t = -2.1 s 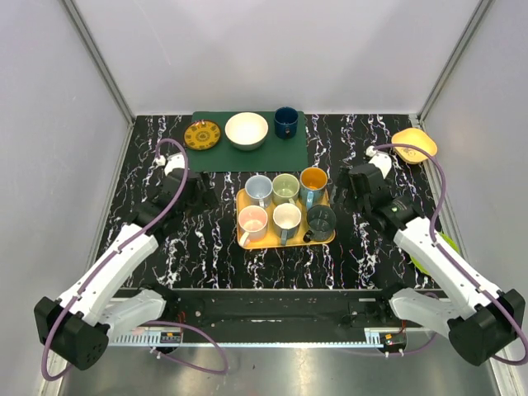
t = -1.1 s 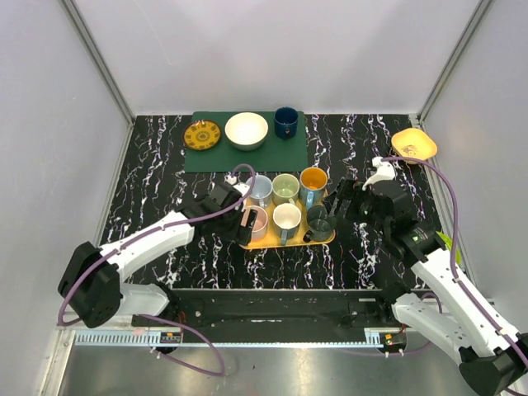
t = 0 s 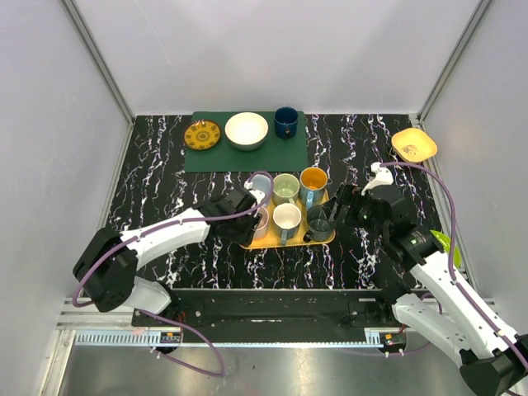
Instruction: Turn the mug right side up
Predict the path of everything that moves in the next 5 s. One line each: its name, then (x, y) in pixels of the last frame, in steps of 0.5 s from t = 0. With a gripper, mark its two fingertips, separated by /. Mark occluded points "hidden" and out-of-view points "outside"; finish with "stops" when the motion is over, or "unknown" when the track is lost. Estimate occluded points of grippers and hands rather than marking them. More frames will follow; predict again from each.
pink mug: (254, 223) (255, 223) (256, 223) (254, 191) (279, 157) (294, 155) (291, 155) (289, 154) (287, 154) (283, 162) (281, 162)
robot's left gripper: (241, 236)/(251, 241) (243, 235)/(250, 238) (245, 235)/(248, 237) (238, 207)/(241, 208) (273, 178)/(275, 179) (285, 177)/(285, 177) (284, 179)/(283, 180) (288, 179)/(287, 179) (286, 180)/(286, 180) (283, 188)/(283, 188) (280, 191)/(280, 192)
robot's right gripper: (323, 206)/(348, 209) (323, 206)/(348, 209) (324, 205)/(348, 209) (322, 198)/(346, 201) (310, 198)/(319, 193) (294, 188)/(298, 186) (289, 180)/(290, 178) (286, 179)/(287, 177) (287, 179)/(287, 178) (285, 187)/(285, 186) (284, 187)/(285, 186)

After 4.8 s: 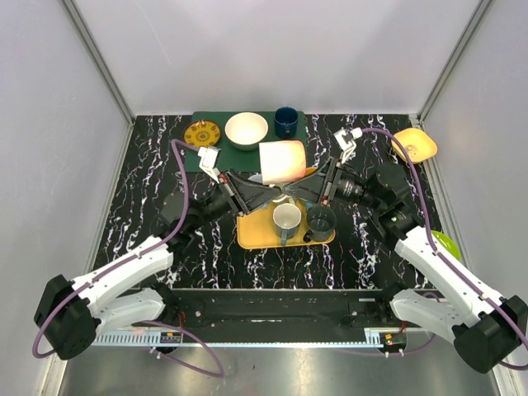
pink mug: (282, 163) (281, 161) (279, 158) (279, 155) (306, 140) (353, 127) (357, 140) stops
robot's left gripper: (281, 190)/(281, 191) (281, 189)/(281, 190) (282, 188)/(282, 189) (284, 191)/(284, 193) (278, 214)/(280, 225) (241, 204)/(257, 207) (226, 213)/(244, 212) (225, 217)/(245, 216) (219, 217)/(245, 216) (233, 222)/(260, 223) (262, 227)/(291, 232)
robot's right gripper: (284, 188)/(285, 186) (284, 183)/(285, 183) (281, 180)/(282, 179) (282, 180)/(282, 179) (295, 166)/(296, 166) (352, 143)/(355, 144) (359, 157)/(362, 158) (353, 152)/(356, 152) (348, 150)/(364, 154) (352, 131)/(371, 140) (344, 181)/(362, 189)

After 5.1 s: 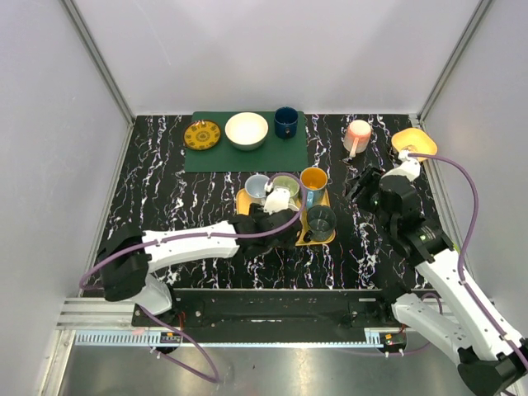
grey-blue mug with white inside: (286, 221) hidden hidden (290, 207) (274, 172) (294, 168) (295, 164) (295, 156) (294, 157) (297, 156) (330, 138)
robot's left gripper: (263, 228)/(289, 234) (272, 226)/(283, 228) (279, 228)/(281, 229) (280, 221)/(283, 222) (263, 188)/(265, 188) (279, 187)/(280, 187) (283, 184)/(283, 184) (285, 177)/(285, 177) (282, 183)/(283, 184) (273, 199)/(274, 204) (259, 205)/(263, 210)
robot's right gripper: (347, 182)/(364, 189) (349, 184)/(367, 191) (349, 185)/(367, 192) (346, 184)/(364, 190) (317, 197)/(323, 194) (297, 199)/(297, 198) (291, 188)/(291, 187) (286, 180)/(286, 180) (285, 181)/(285, 181) (291, 175)/(292, 175) (312, 156)/(314, 156)

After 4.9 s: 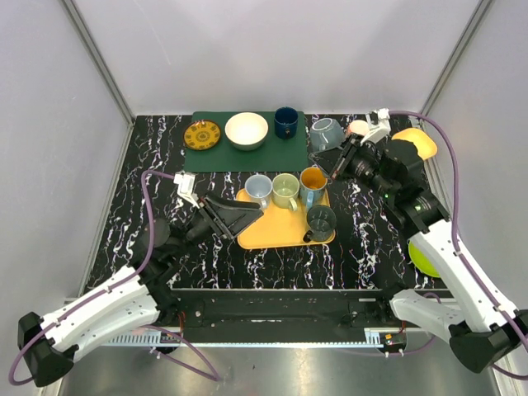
grey-blue mug with white inside: (327, 138) (348, 138) (360, 134) (360, 124) (355, 141) (353, 151) (355, 158) (358, 163) (359, 168) (361, 173) (361, 173)
robot's left gripper: (259, 205)/(262, 210) (253, 208)/(258, 214) (246, 212)/(254, 219) (246, 211)/(259, 217) (248, 211)/(261, 217) (249, 213)/(261, 218) (251, 216)/(262, 221) (253, 220)/(263, 225) (255, 223)/(265, 227) (256, 225)/(267, 229) (276, 225)/(297, 235)
robot's right gripper: (312, 155)/(313, 155) (342, 153)/(344, 154) (351, 139)/(352, 139) (346, 125)/(346, 125) (341, 150)/(341, 151) (340, 159)/(340, 160) (343, 165)/(343, 165) (345, 168)/(346, 169) (342, 178)/(346, 182) (346, 178)/(354, 184) (347, 185)/(357, 189)

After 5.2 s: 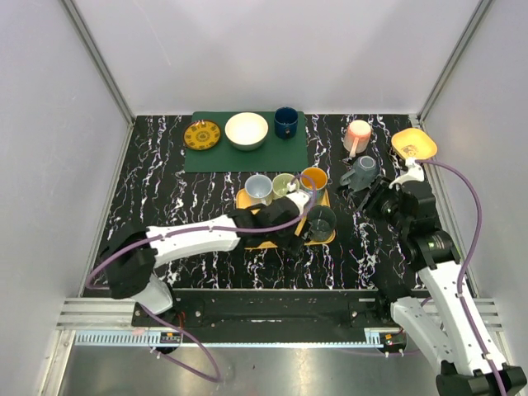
dark grey mug with white markings: (320, 223) (320, 223) (320, 223) (320, 223) (320, 228) (315, 199) (300, 170) (306, 166) (313, 160) (310, 159) (306, 163)
robot's left gripper: (282, 231)/(302, 244) (295, 225)/(312, 238) (301, 227)/(312, 237) (307, 231)/(311, 234) (307, 237)/(310, 240) (287, 201)/(290, 203) (291, 193)/(291, 193) (299, 192)/(299, 192) (305, 184)/(305, 185) (305, 185)/(305, 185) (301, 191)/(301, 191)
robot's right gripper: (351, 194)/(362, 198) (354, 199)/(365, 203) (354, 201)/(365, 205) (354, 201)/(366, 204) (358, 200)/(369, 204) (361, 201)/(376, 202) (327, 210)/(329, 210) (319, 192)/(319, 191) (304, 188)/(305, 187) stops

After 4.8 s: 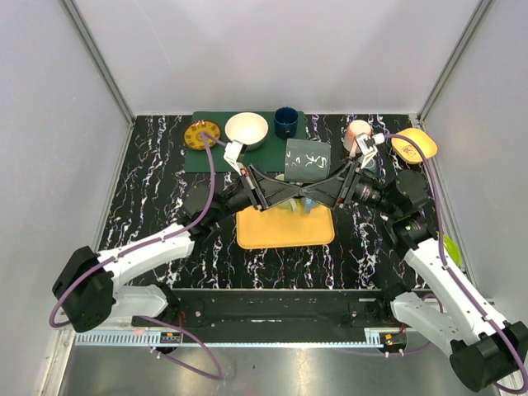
dark grey mug with white markings: (308, 163) (302, 163) (299, 159) (295, 158) (294, 160) (292, 161) (291, 162) (292, 164) (288, 170) (324, 155) (357, 141)
robot's left gripper: (303, 189)/(302, 189) (299, 191)/(298, 191) (298, 187)/(297, 188) (300, 189)/(300, 189) (303, 194)/(303, 195) (302, 196)/(302, 197) (302, 198)/(303, 199) (304, 200)/(304, 201) (307, 212)/(308, 215) (300, 238)/(299, 244) (272, 241)/(272, 248)
robot's right gripper: (301, 188)/(303, 184) (302, 186)/(304, 183) (300, 181)/(300, 180) (300, 178)/(301, 176) (300, 179)/(300, 176) (298, 183)/(298, 182) (297, 184)/(297, 183) (295, 187)/(295, 187) (295, 192)/(295, 191) (296, 181)/(297, 180) (360, 163)/(362, 163)

